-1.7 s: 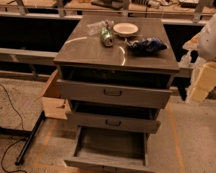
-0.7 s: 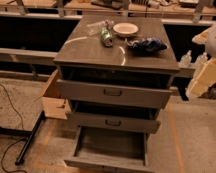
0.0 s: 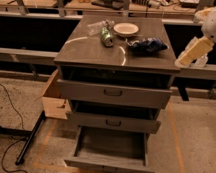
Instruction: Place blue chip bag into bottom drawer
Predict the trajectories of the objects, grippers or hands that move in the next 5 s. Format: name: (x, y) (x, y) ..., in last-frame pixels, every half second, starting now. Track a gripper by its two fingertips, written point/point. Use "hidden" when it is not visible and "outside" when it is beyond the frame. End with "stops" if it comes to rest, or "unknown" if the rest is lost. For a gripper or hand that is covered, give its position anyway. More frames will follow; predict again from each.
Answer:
blue chip bag: (147, 45) (147, 45) (147, 45) (147, 45) (147, 45) (147, 45) (147, 44) (146, 42) (149, 40) (154, 38) (156, 40)
robot gripper: (178, 64)/(196, 15) (169, 60)/(188, 15) (160, 56)/(181, 15) (151, 54)/(173, 17) (146, 55)/(167, 22) (144, 55)/(165, 23) (144, 51)/(159, 28) (146, 45)/(153, 34) (152, 41)/(156, 34) (159, 39)/(163, 32) (162, 41)/(167, 34)

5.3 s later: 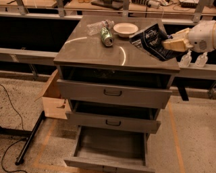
blue chip bag: (157, 43) (156, 47) (152, 68) (147, 89) (142, 100) (136, 114) (127, 134) (118, 142) (114, 146) stops
robot gripper: (163, 44)/(168, 37) (163, 48)/(169, 40) (160, 69)/(165, 61) (155, 90)/(160, 82) (150, 100)/(154, 93) (144, 114)/(147, 107) (133, 133)/(137, 126) (124, 141)/(127, 135) (117, 145)/(120, 139) stops

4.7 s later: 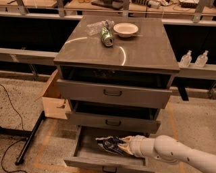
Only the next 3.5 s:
blue chip bag: (114, 146) (115, 147) (116, 147) (116, 148) (114, 149) (113, 152) (113, 156) (113, 155)
robot gripper: (118, 145)/(121, 139) (119, 146)/(121, 140) (119, 147)/(122, 141) (118, 148)/(121, 143) (116, 149)/(119, 144) (114, 151)/(117, 144) (111, 153)/(116, 142) (113, 159)/(122, 136)

